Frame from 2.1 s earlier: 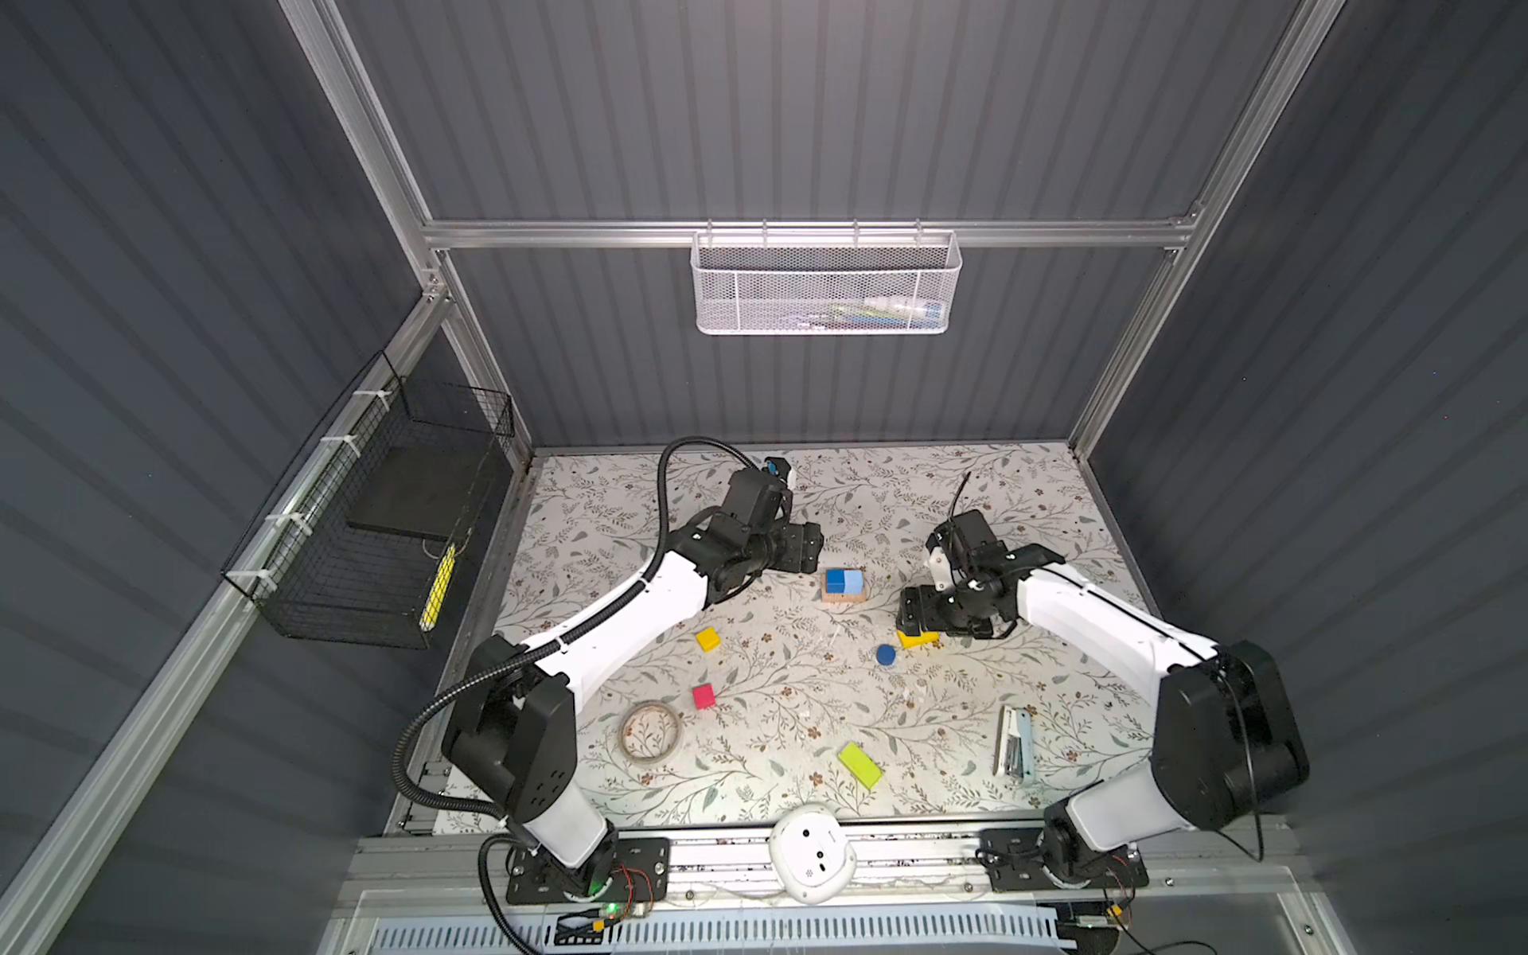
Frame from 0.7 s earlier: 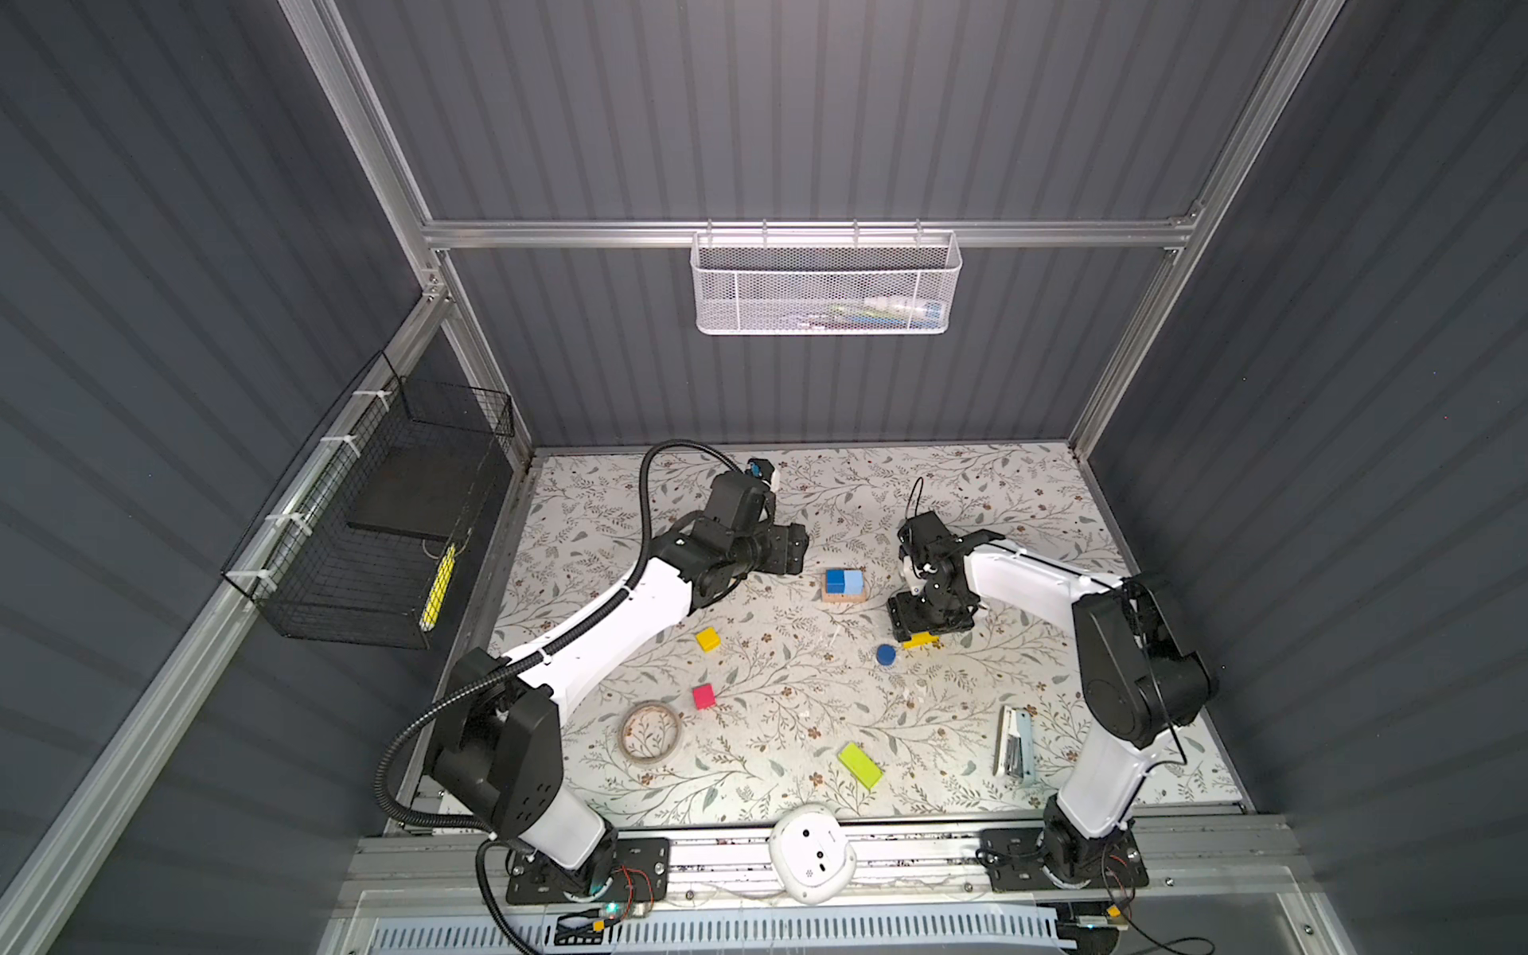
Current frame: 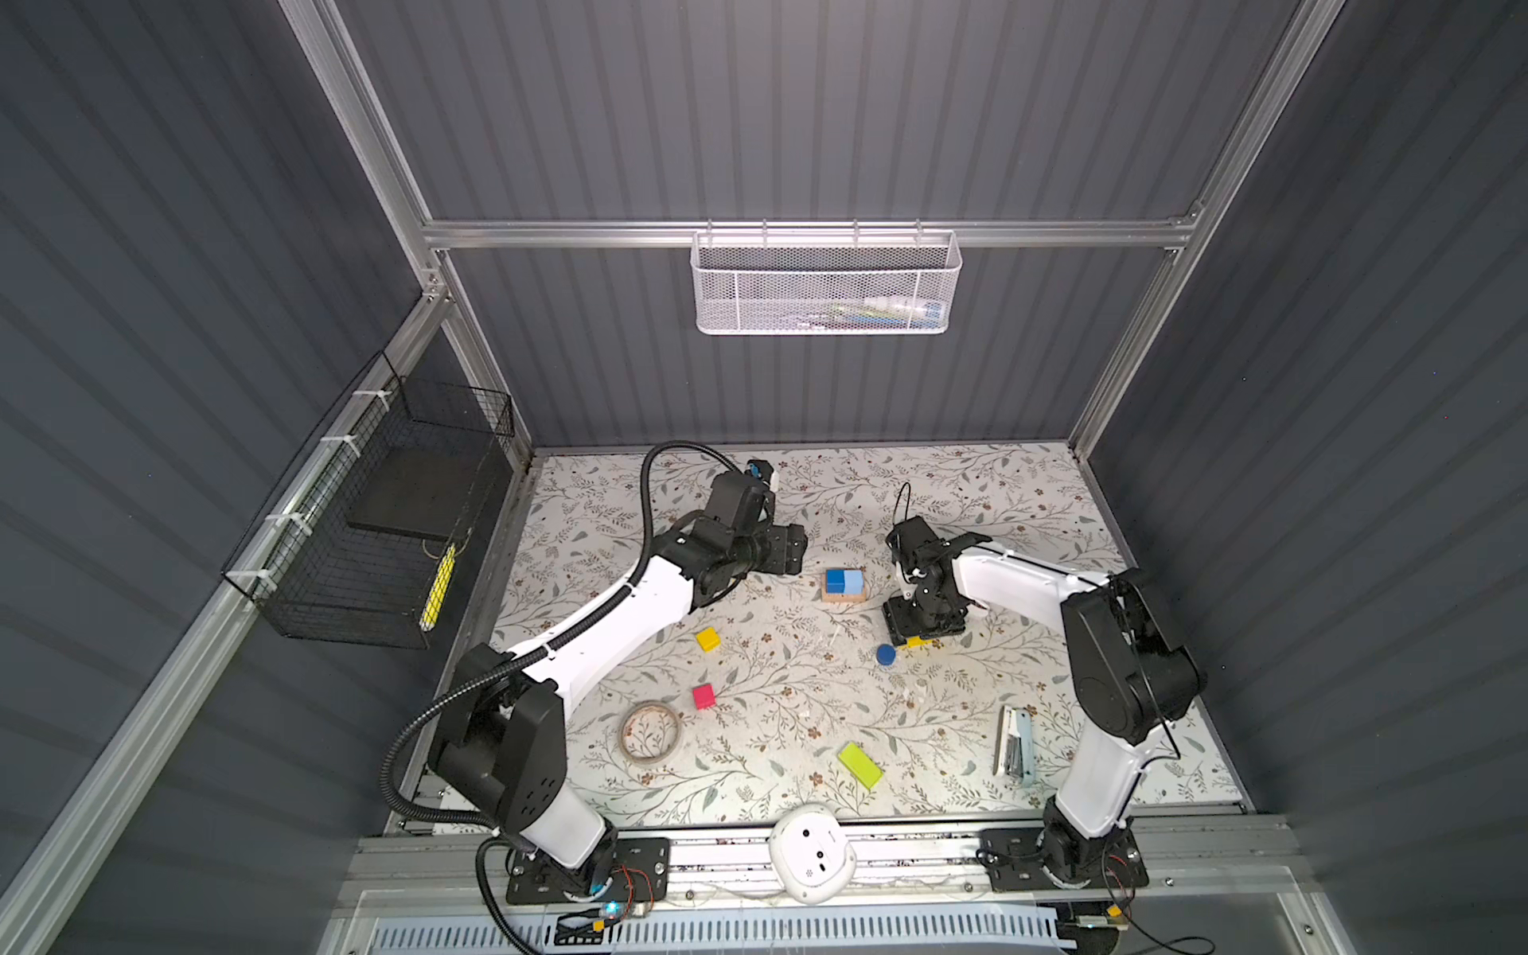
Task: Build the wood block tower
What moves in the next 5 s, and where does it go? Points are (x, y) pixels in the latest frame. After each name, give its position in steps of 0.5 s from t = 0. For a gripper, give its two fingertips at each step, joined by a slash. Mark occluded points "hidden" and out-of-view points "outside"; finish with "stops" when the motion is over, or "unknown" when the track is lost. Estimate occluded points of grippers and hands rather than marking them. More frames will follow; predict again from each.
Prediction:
yellow rectangular block: (919, 637) (919, 637) (919, 637) (902, 595) (869, 566) (852, 571) stops
robot's left gripper: (758, 536)/(804, 542) (758, 536)/(804, 542) (757, 537)/(803, 542) (731, 532)/(777, 534) (703, 534)/(748, 531) stops
robot's right gripper: (892, 640)/(930, 633) (892, 640)/(928, 633) (893, 641)/(928, 635) (881, 594)/(917, 591) (842, 570)/(877, 569) (829, 572)/(864, 572) stops

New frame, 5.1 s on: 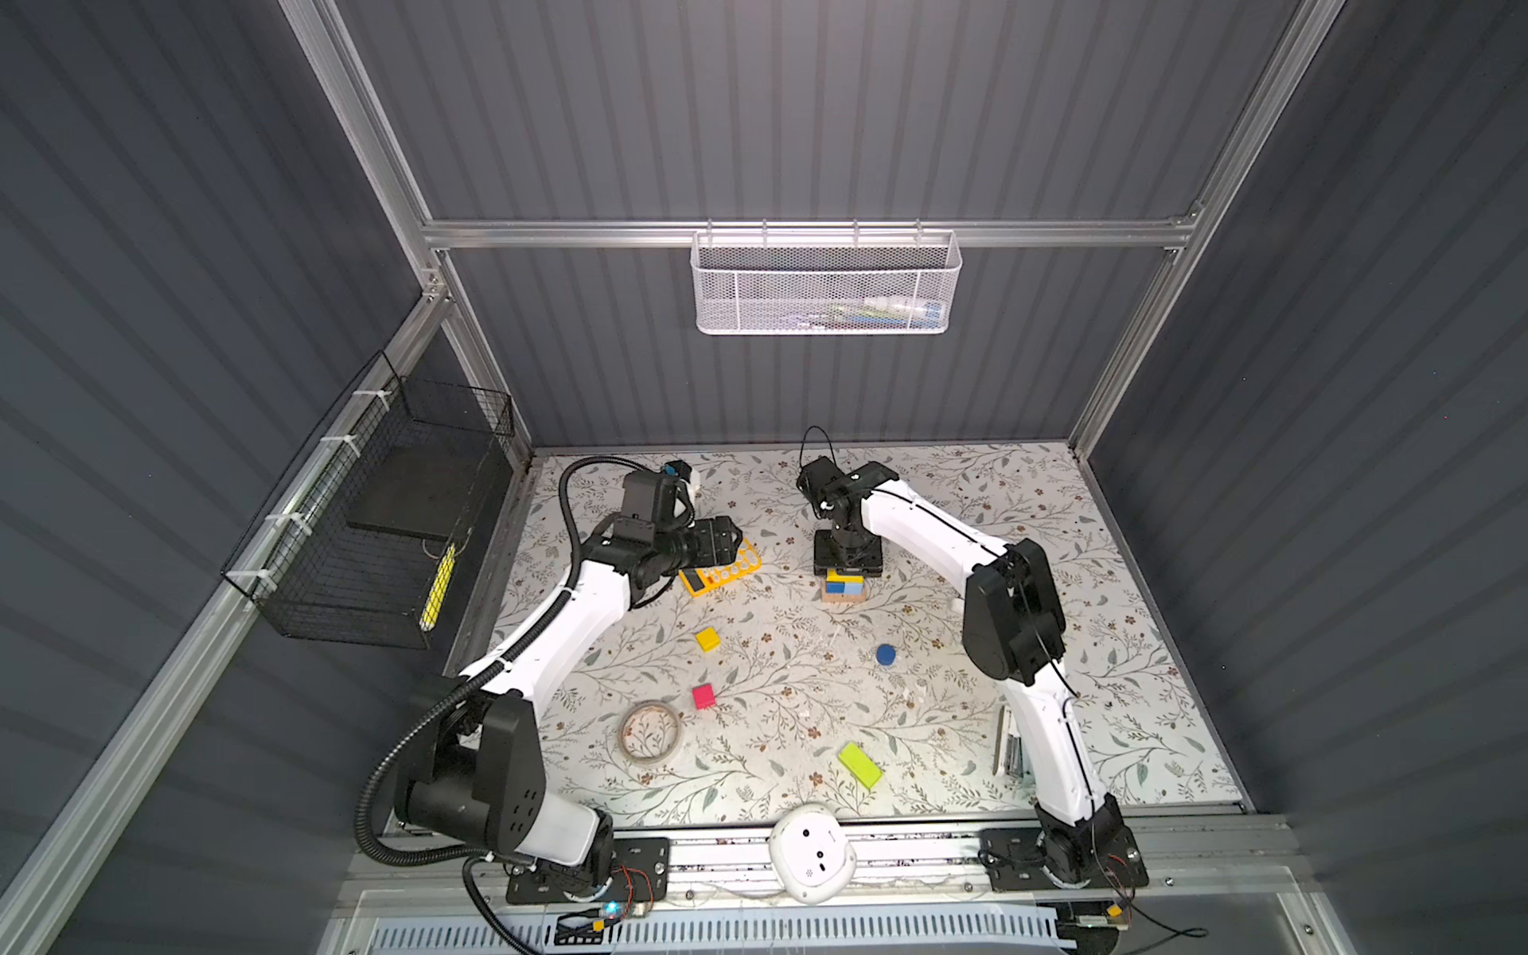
robot's left gripper: (696, 540)/(739, 536) (697, 541)/(740, 536) (698, 541)/(740, 536) (698, 541)/(741, 536) (697, 561)/(740, 555) (688, 591)/(730, 586) (692, 628)/(739, 630) (686, 686)/(734, 689) (687, 693)/(726, 698) stops
robot's right gripper: (825, 575)/(860, 576) (824, 576)/(862, 576) (821, 576)/(865, 576) (819, 568)/(876, 571) (854, 505)/(917, 513) (931, 464)/(992, 486) (973, 486)/(1030, 515) (982, 487)/(1036, 518) stops

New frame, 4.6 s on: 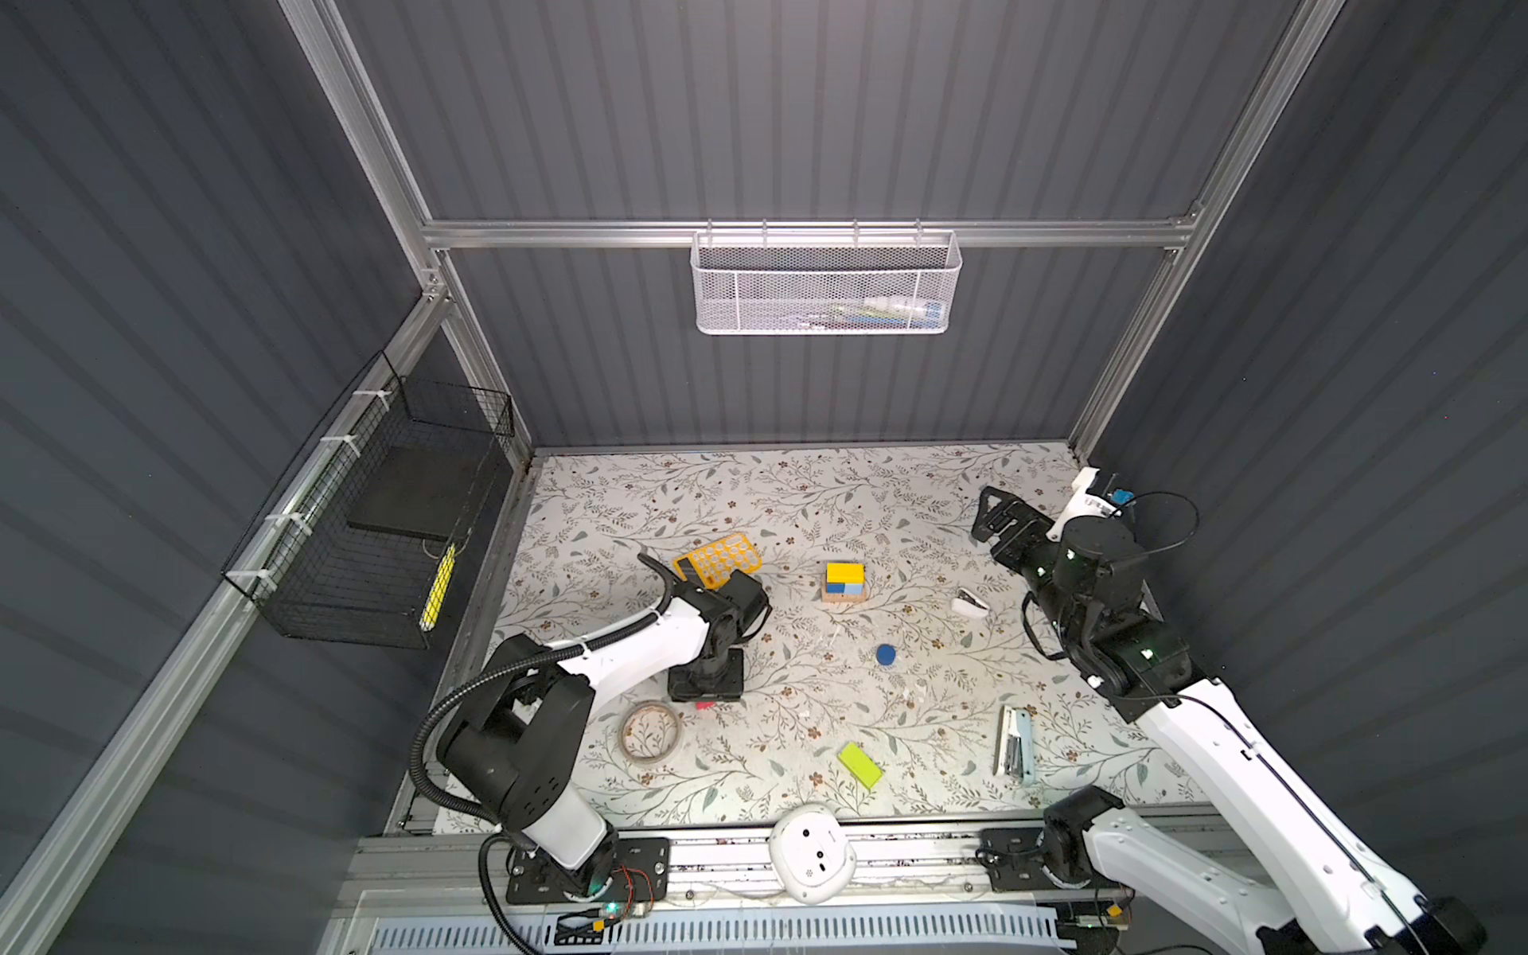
red cube: (704, 697) (704, 697) hidden hidden hidden hidden hidden hidden hidden hidden (783, 573)
robot's left gripper: (692, 698)/(724, 697) (691, 705)/(720, 703) (695, 704)/(716, 701) (694, 703)/(719, 699) (692, 702)/(718, 698) (694, 699)/(719, 696) (696, 696)/(718, 694) (698, 696)/(716, 693) (709, 676)/(726, 674) (739, 627)/(756, 627) (777, 574)/(794, 575)

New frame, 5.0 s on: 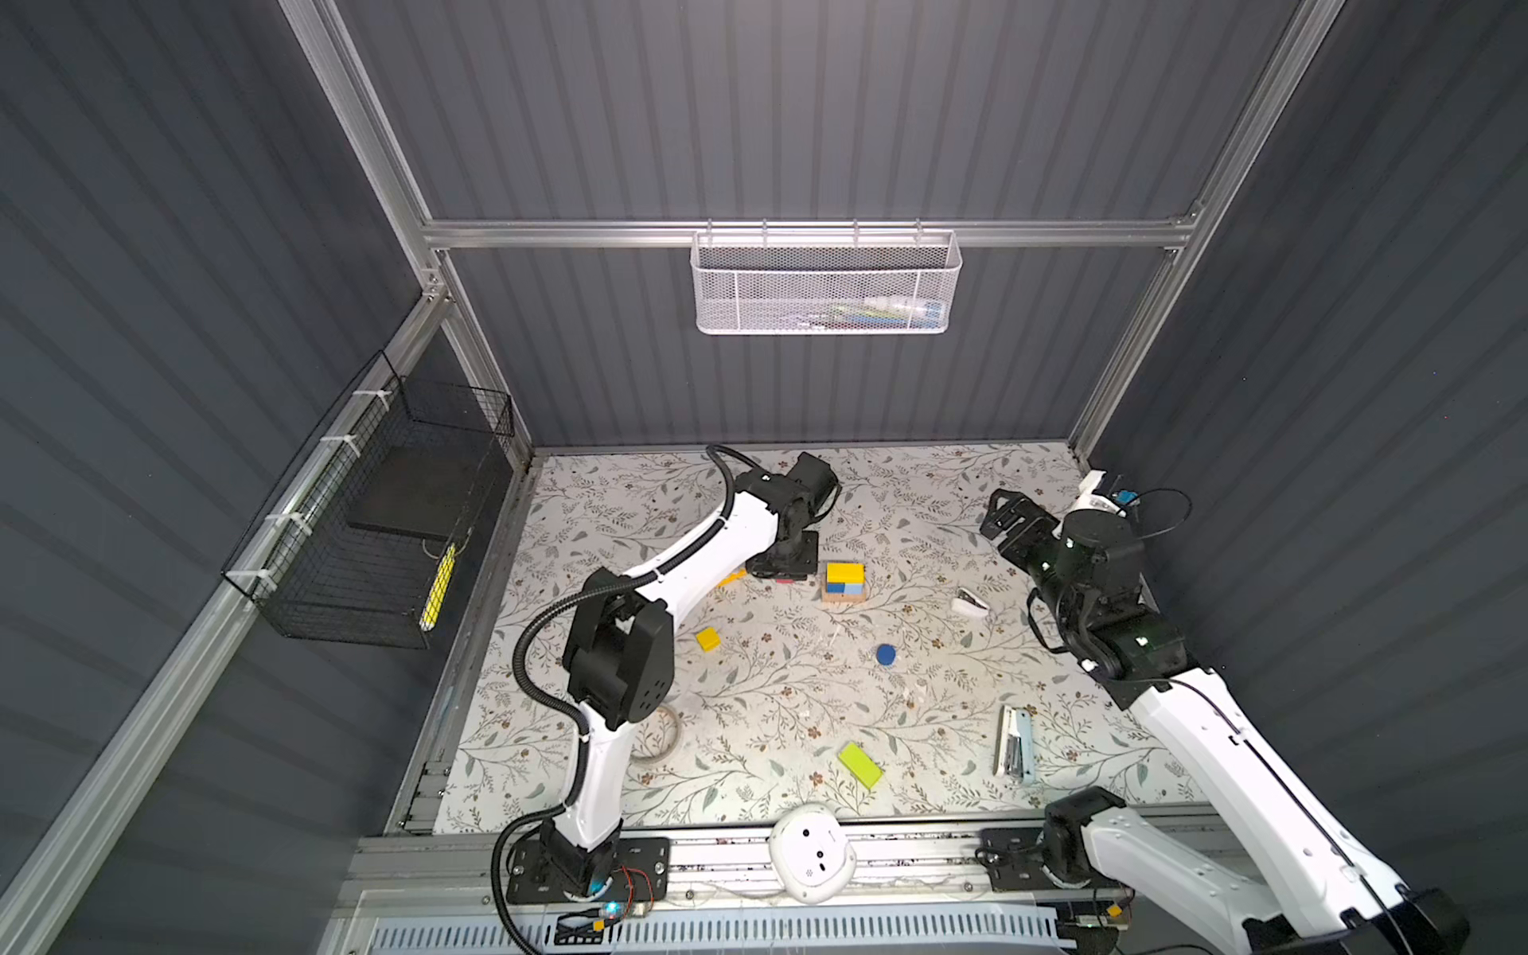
red cube: (783, 573) (811, 569) (836, 567) hidden hidden hidden hidden hidden hidden hidden hidden
robot's left gripper: (777, 574)/(794, 575) (809, 566)/(826, 568) (829, 569)/(845, 571) stops

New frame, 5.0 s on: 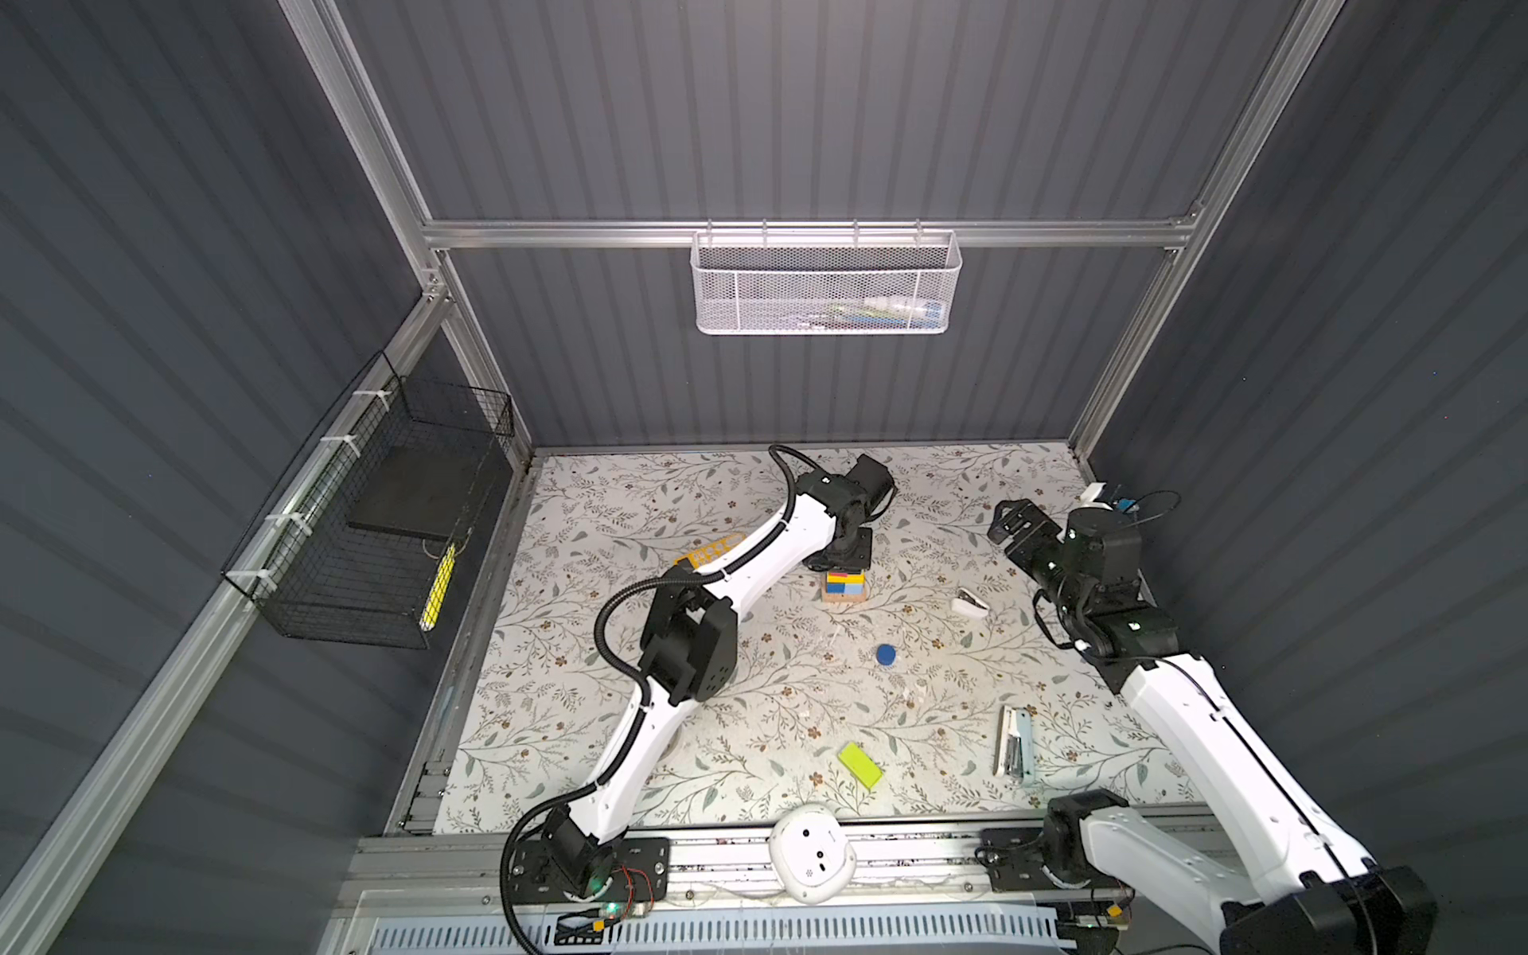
robot's left gripper: (831, 566)/(849, 568) (830, 566)/(847, 567) (827, 567)/(848, 568) (828, 568)/(847, 568) (828, 571)/(847, 572) (828, 571)/(848, 572) (829, 567)/(849, 568) (829, 568)/(849, 569) (826, 561)/(851, 561) (776, 547)/(812, 548) (696, 620)/(732, 618)

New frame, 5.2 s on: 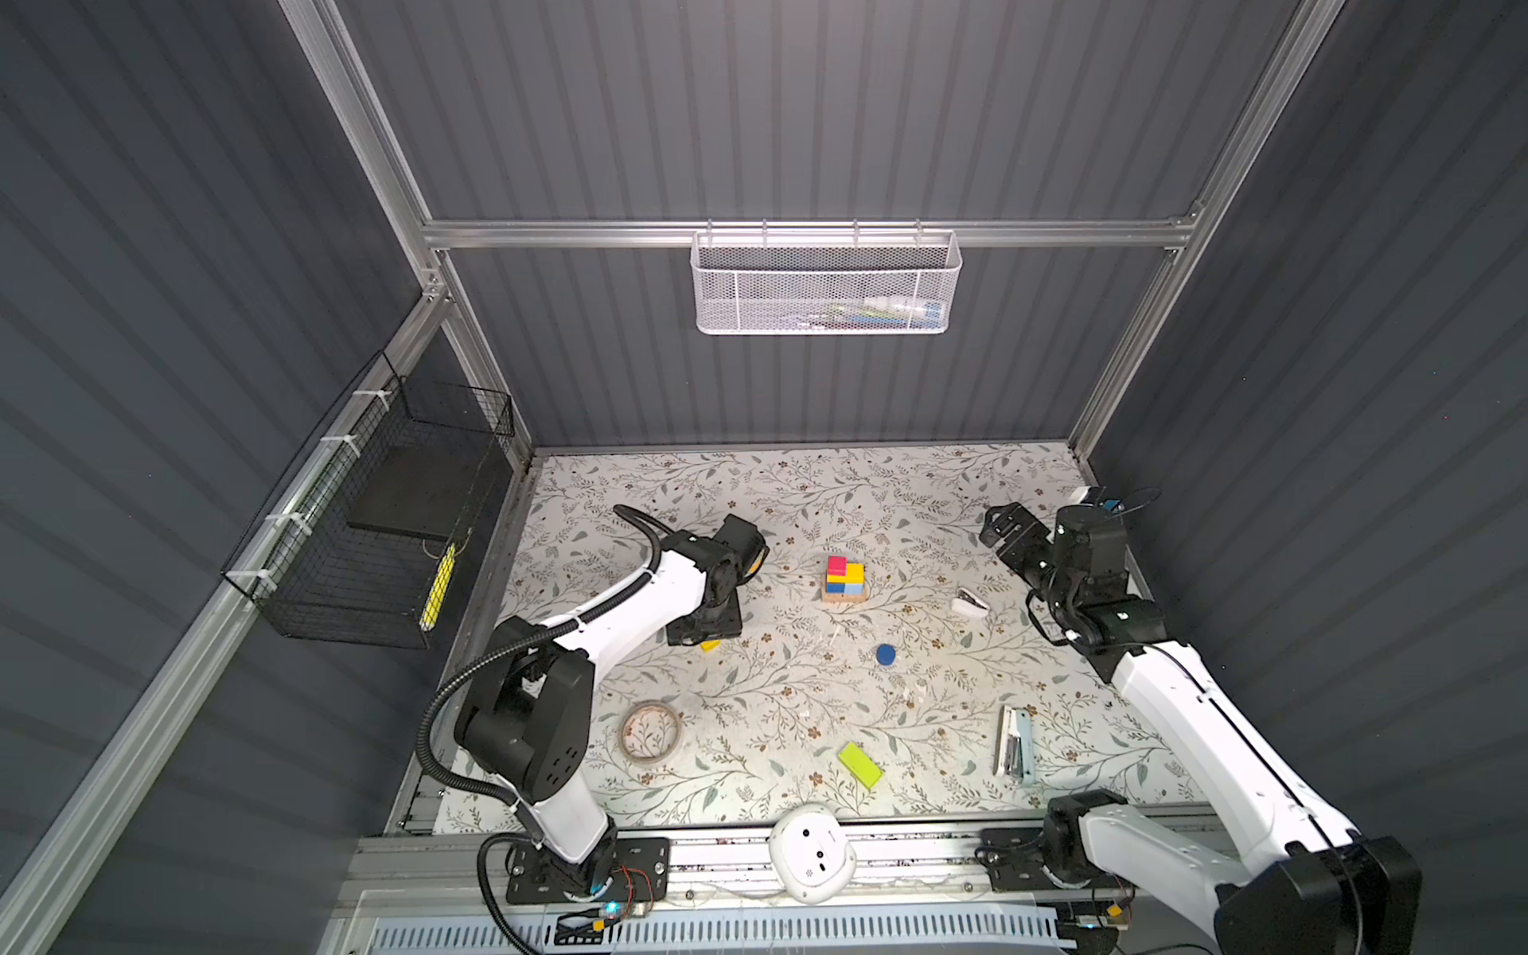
robot's left gripper: (683, 635)/(720, 631) (694, 639)/(730, 631) (692, 645)/(722, 637) (694, 646)/(719, 640) (694, 645)/(718, 639) (695, 642)/(718, 635) (699, 639)/(716, 634) (702, 629)/(719, 625) (750, 532)/(767, 529) (820, 537)/(837, 539) (848, 553)/(864, 555)

